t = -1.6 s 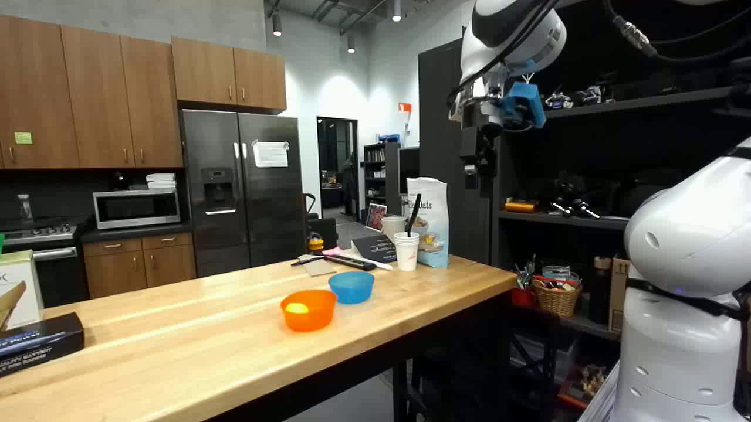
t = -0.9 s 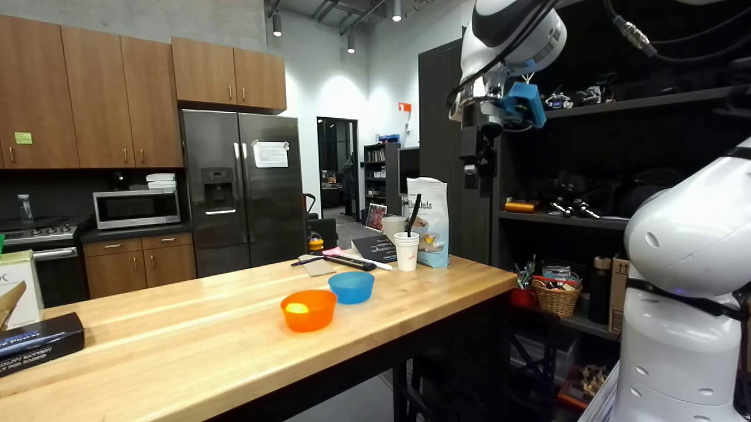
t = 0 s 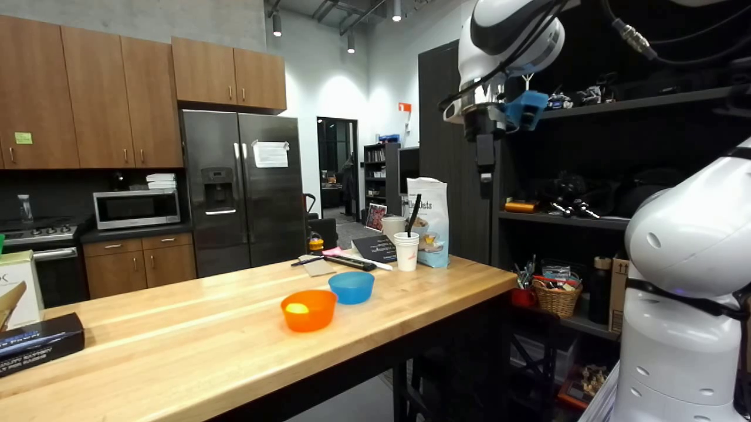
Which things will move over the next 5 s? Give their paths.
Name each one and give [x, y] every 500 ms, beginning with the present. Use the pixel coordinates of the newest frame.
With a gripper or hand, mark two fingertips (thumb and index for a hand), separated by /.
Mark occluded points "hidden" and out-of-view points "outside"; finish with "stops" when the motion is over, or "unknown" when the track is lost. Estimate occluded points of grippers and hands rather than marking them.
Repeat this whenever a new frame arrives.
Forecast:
gripper: [487, 201]/[487, 199] [486, 202]/[505, 202] [487, 204]/[521, 200] [491, 206]/[529, 200] [467, 202]/[505, 202] [463, 203]/[507, 206] [464, 205]/[510, 208] [467, 208]/[514, 210] [475, 253]/[521, 253] [469, 279]/[514, 273] [460, 273]/[503, 268]

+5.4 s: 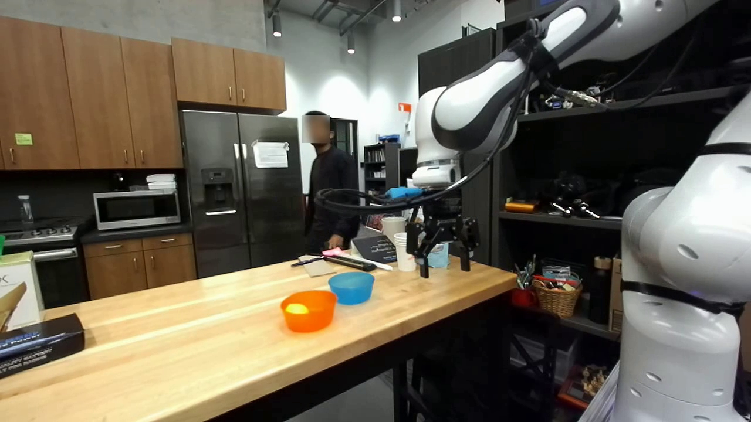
human hand on the left: outside [152, 254]/[154, 262] [39, 282]/[40, 292] outside outside outside outside outside outside outside outside
human hand on the right: [327, 245]/[331, 250] [277, 261]/[283, 266] outside outside outside outside outside outside outside outside outside
gripper: [425, 279]/[463, 273] [383, 297]/[418, 287] [357, 273]/[391, 265] [349, 272]/[383, 265] [350, 274]/[385, 268] [348, 279]/[385, 274] [339, 269]/[375, 265] [325, 267]/[362, 263] [331, 280]/[368, 276] [326, 285]/[366, 283] [310, 291]/[352, 294]

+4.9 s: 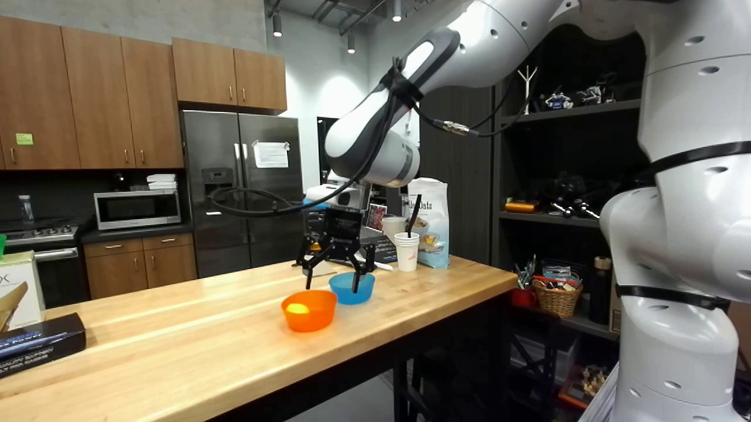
orange bowl: [309, 311] [309, 311] [309, 311] [309, 311] [309, 311] [315, 310] [317, 308] [315, 304] [310, 280] [319, 271] [332, 267]
yellow toy lemon: [297, 311] [297, 311] [297, 311] [297, 311] [297, 311] [303, 310] [311, 309] [307, 304] [302, 280] [310, 271] [324, 267]
gripper: [309, 289]/[352, 293] [309, 293]/[352, 295] [310, 280]/[350, 285] [327, 285]/[360, 290] [328, 305]/[360, 309] [335, 315]/[366, 319] [337, 317]/[350, 320] [336, 312]/[338, 312] [330, 289]/[331, 290] [334, 274]/[335, 274] [354, 278]/[355, 279]

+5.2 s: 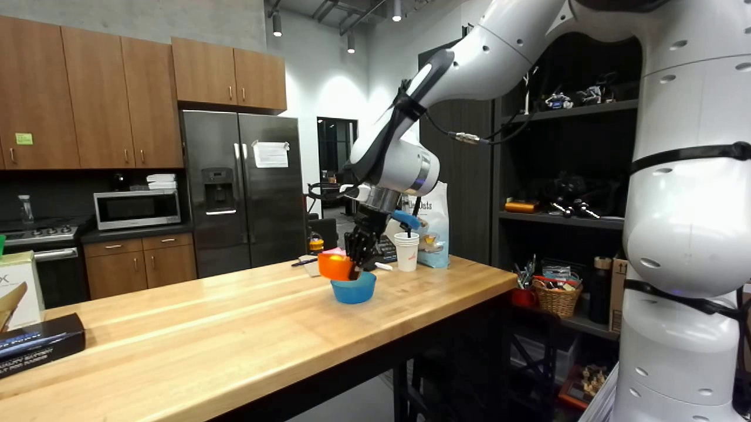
orange bowl: [338, 266] [331, 251] [326, 241] [322, 230] [323, 212] [326, 215] [328, 229] [332, 237] [338, 235] [345, 233] [347, 235]
yellow toy lemon: [330, 266] [324, 249] [322, 241] [320, 234] [322, 222] [326, 225] [329, 239] [334, 247] [345, 248] [355, 248] [350, 284]
gripper: [351, 279]/[351, 280] [336, 264]/[336, 264] [325, 257]/[325, 258] [318, 241]/[318, 242] [320, 213]/[320, 214] [323, 233]/[324, 233] [321, 241]/[322, 241] [333, 253]/[333, 254] [333, 237]/[333, 238] [336, 232]/[336, 232] [343, 214]/[343, 213]

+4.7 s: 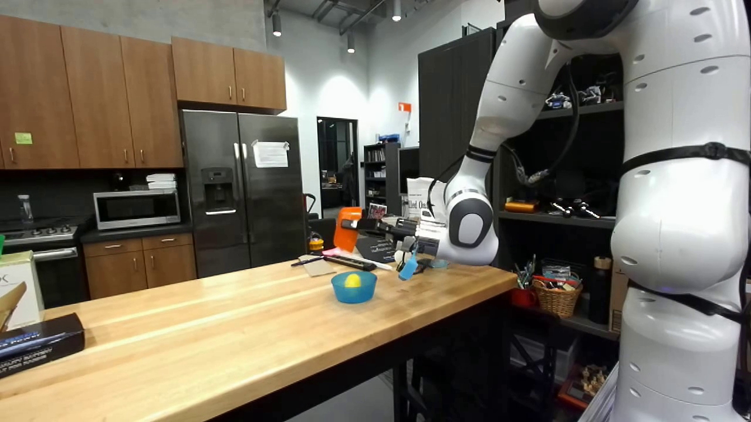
orange bowl: [349, 230] [345, 240] [342, 255] [336, 267] [327, 268] [320, 276] [313, 292] [308, 299] [303, 305] [298, 311] [298, 311]
gripper: [340, 224]/[340, 223] [340, 219]/[340, 219] [336, 260]/[336, 259] [333, 274]/[333, 274] [333, 279]/[333, 279] [325, 280]/[326, 280] [323, 302]/[324, 303] [313, 311]/[314, 312] [313, 312]/[314, 312] [312, 312]/[316, 314] [307, 302]/[323, 311]

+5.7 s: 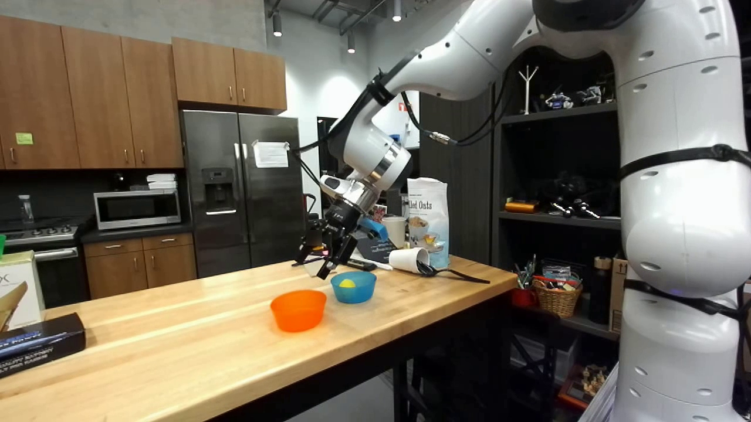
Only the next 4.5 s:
gripper: [299, 264]/[320, 278] [317, 269]/[341, 282] [328, 271]/[351, 286] [358, 269]/[381, 285] [373, 261]/[395, 276] [366, 271]/[387, 286] [371, 277]/[390, 292] [370, 283]/[386, 297] [367, 303]/[374, 310] [360, 307]/[362, 308]

